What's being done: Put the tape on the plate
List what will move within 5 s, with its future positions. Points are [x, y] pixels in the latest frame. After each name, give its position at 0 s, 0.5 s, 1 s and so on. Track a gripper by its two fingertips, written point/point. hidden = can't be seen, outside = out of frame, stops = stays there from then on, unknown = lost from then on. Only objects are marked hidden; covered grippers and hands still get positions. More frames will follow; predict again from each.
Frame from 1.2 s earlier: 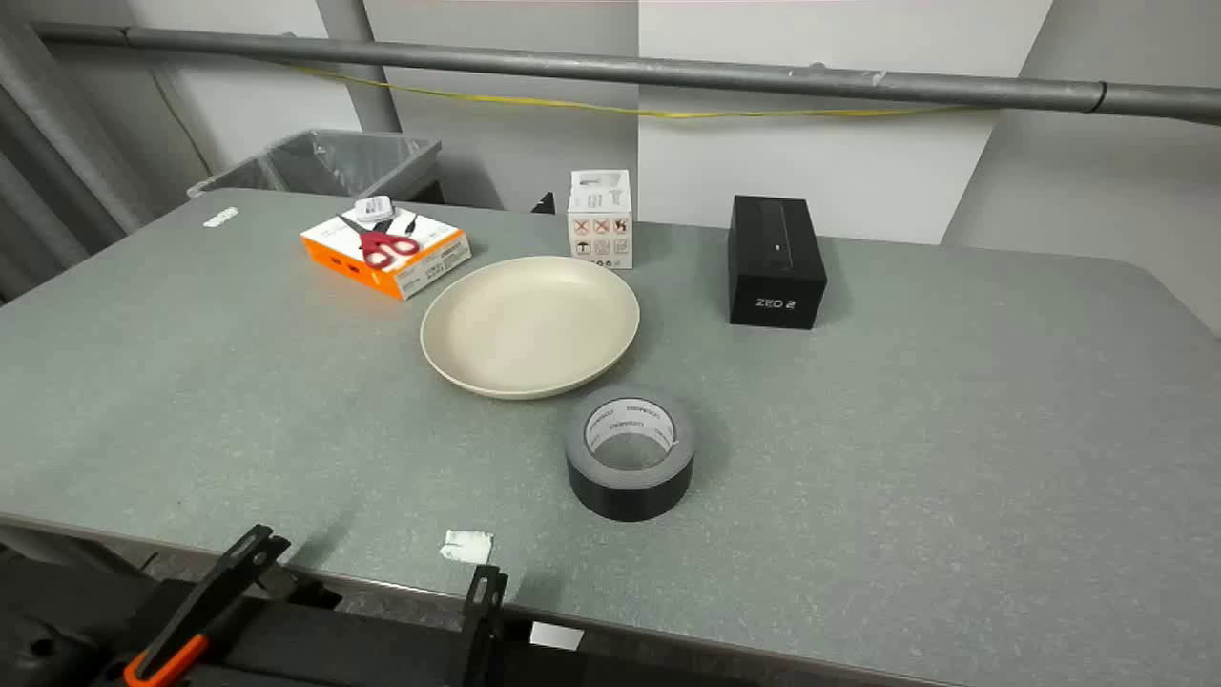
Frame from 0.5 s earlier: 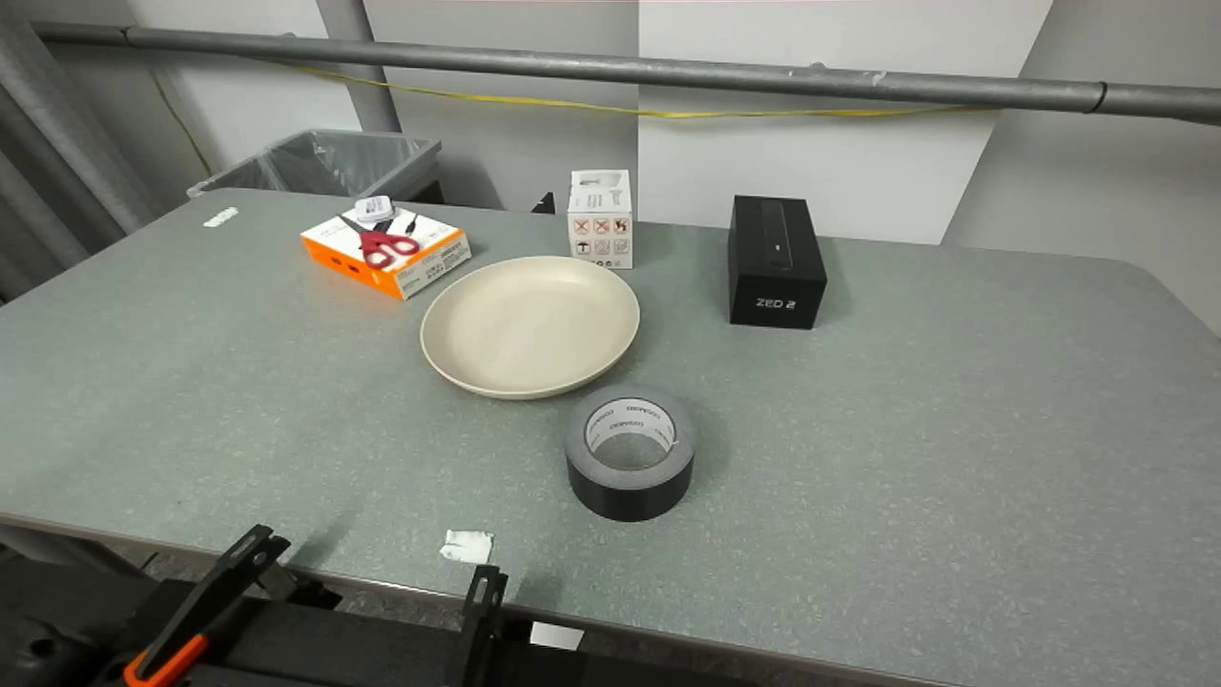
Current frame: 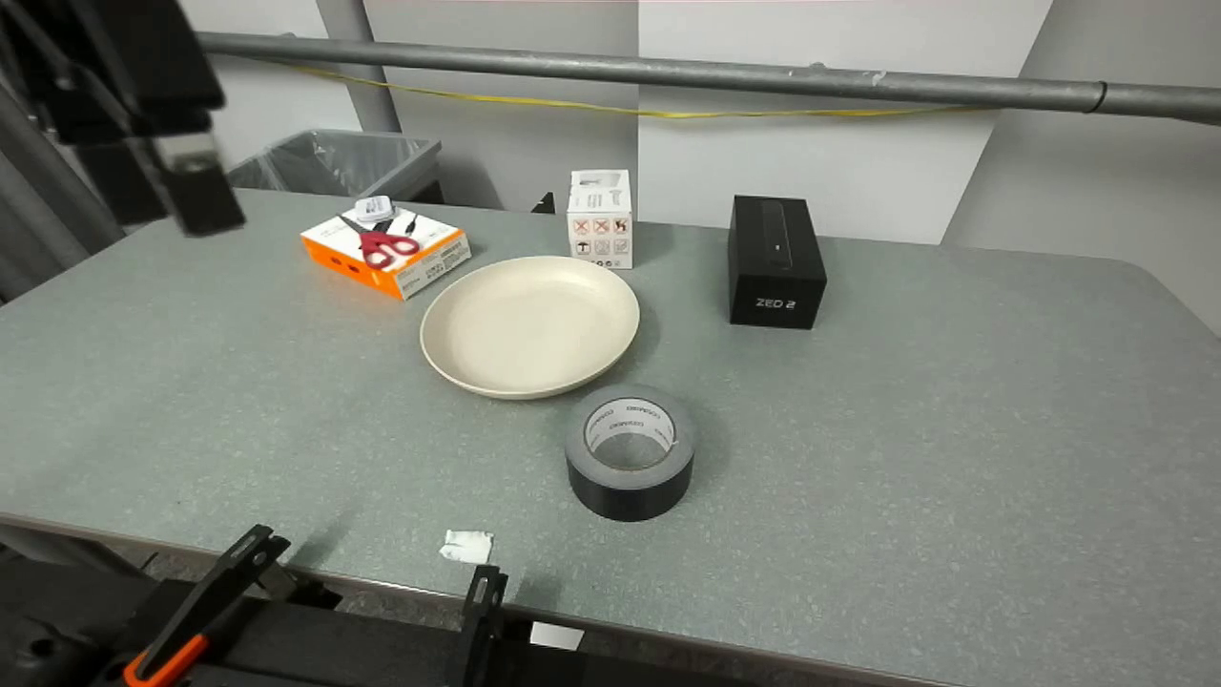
roll of black tape: [630, 454] [630, 454] [630, 454] [630, 454] [630, 454] [630, 454] [630, 454] [630, 454] [633, 450] [631, 393] [599, 302]
black robot gripper: [216, 229]/[143, 219] [397, 291]/[323, 246] [458, 312]/[382, 263] [526, 347]/[452, 298] [609, 401]/[542, 349] [607, 413]/[542, 360] [605, 427]/[556, 387] [604, 442]/[571, 416] [606, 445]/[585, 429] [602, 378]/[582, 364] [570, 288]/[549, 276]

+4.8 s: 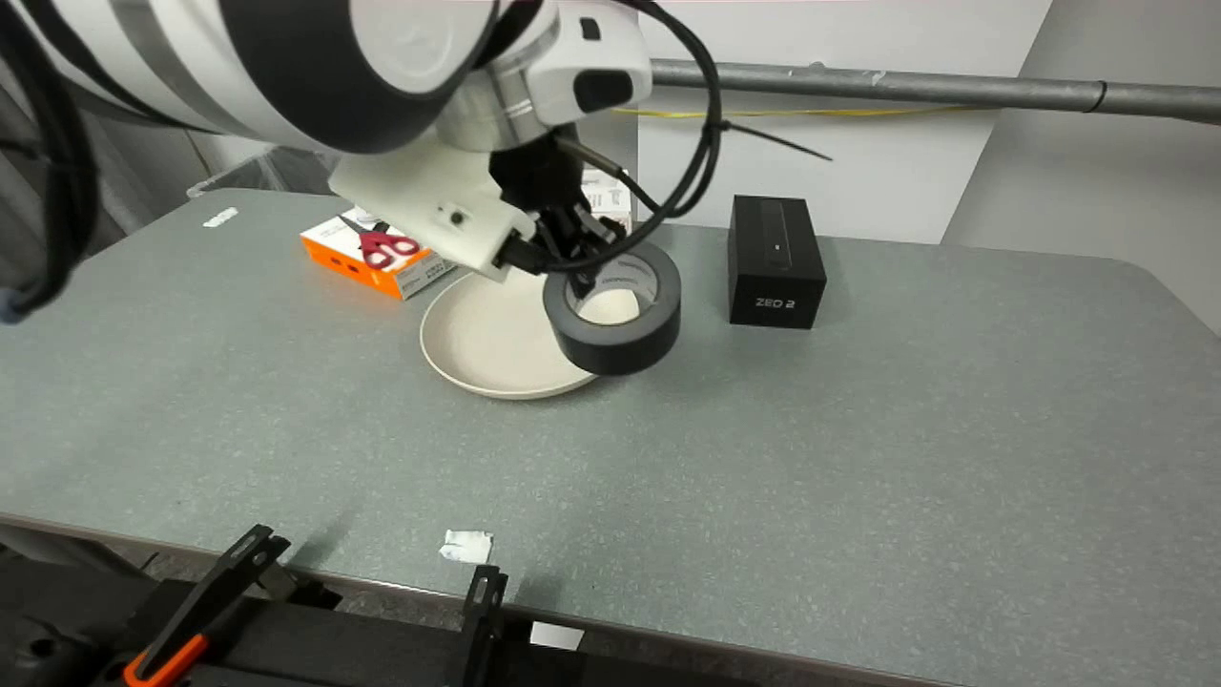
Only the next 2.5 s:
roll of black tape: [612, 307] [578, 293] [555, 289] [539, 300] [522, 308] [517, 309]
black robot gripper: [582, 294]/[561, 281] [551, 280]/[530, 268] [531, 278]/[511, 265] [518, 290]/[500, 280] [502, 297]/[484, 286] [504, 291]/[459, 271]

